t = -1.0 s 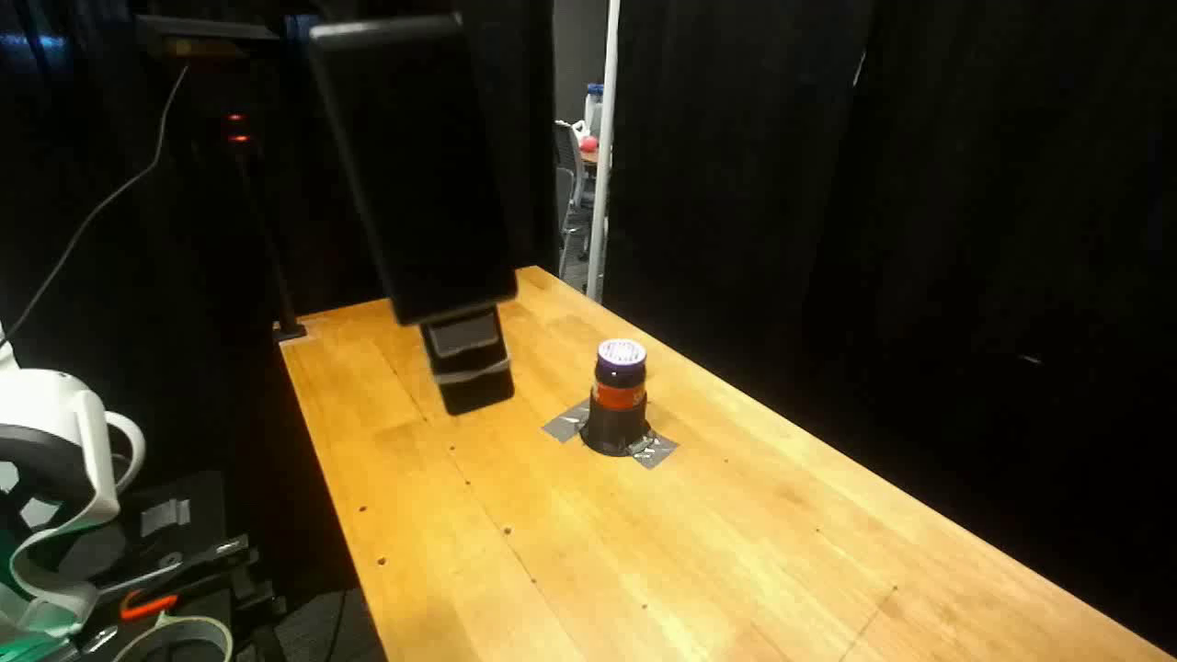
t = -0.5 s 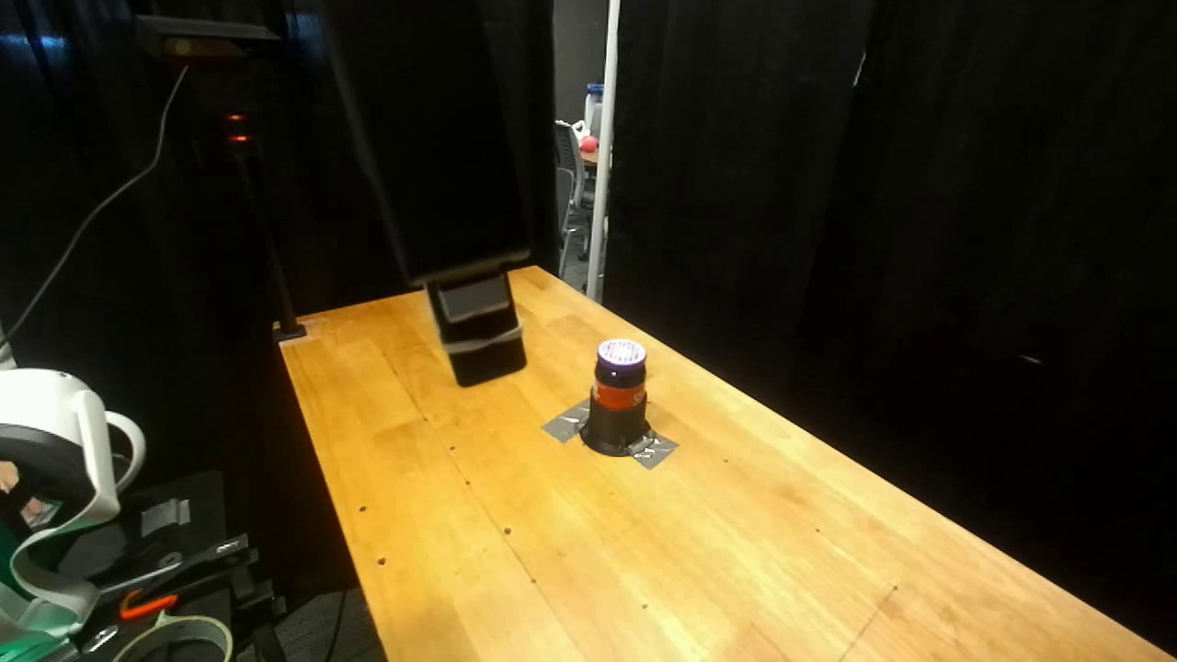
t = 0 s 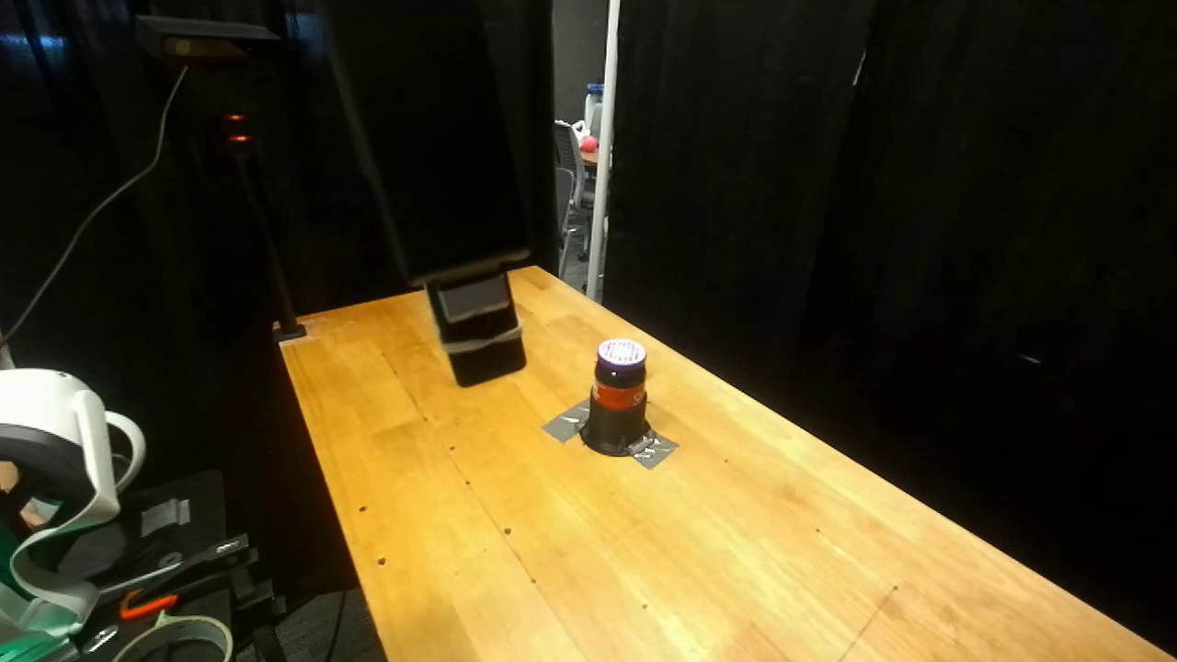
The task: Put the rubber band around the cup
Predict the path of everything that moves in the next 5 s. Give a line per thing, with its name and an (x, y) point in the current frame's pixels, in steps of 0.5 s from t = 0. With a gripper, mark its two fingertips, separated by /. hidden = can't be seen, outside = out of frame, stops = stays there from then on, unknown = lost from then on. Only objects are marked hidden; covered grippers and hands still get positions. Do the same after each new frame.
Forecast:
rubber band: (474, 335) (484, 252) (522, 234) (584, 258) (617, 292) (644, 329) (641, 348) (656, 351) (656, 359) (643, 350) (592, 375)
gripper: (495, 380)/(457, 283) (514, 306)/(463, 254) (553, 265)/(503, 243) (615, 280)/(568, 263) (656, 313)/(612, 292) (667, 358)/(625, 334) (658, 382)/(619, 354) (672, 383)/(632, 354) (674, 394)/(635, 364) (663, 384)/(624, 354) (602, 424)/(566, 389)

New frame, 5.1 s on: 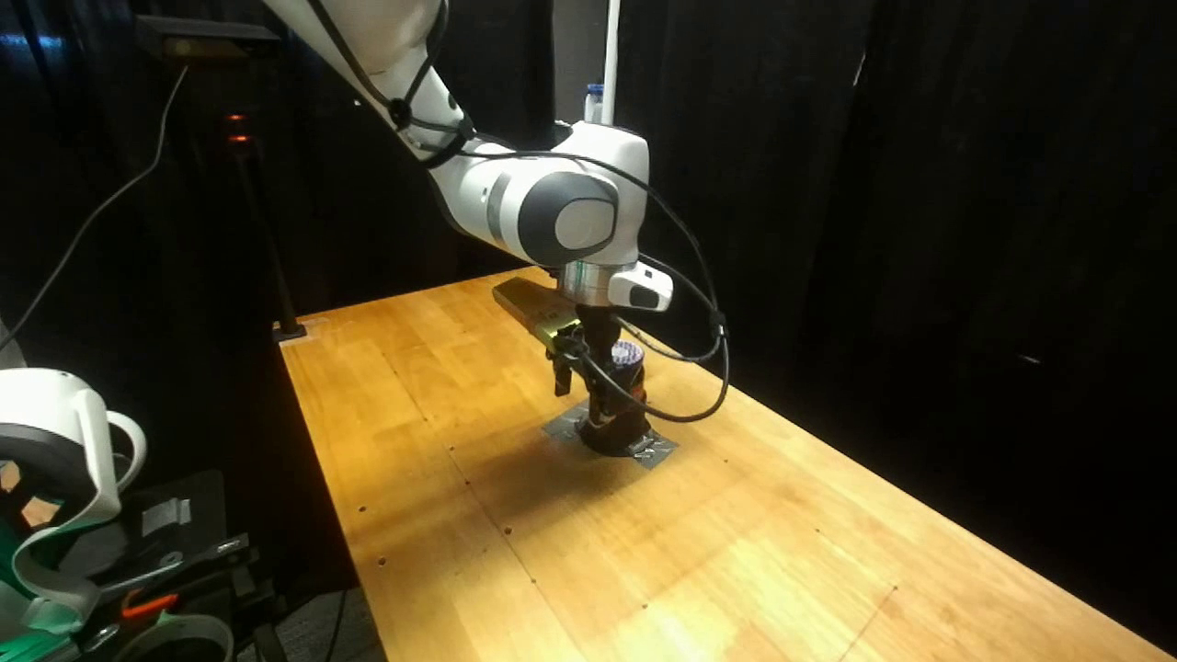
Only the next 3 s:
rubber band: (585, 379) (593, 379) (600, 380) (590, 378) (579, 380) (569, 386) (560, 391)
gripper: (599, 430)/(563, 394) (614, 423)/(578, 386) (614, 414)/(578, 377) (602, 393)/(585, 377) (590, 369)/(588, 366) (576, 363)/(573, 360) (572, 387)/(560, 373)

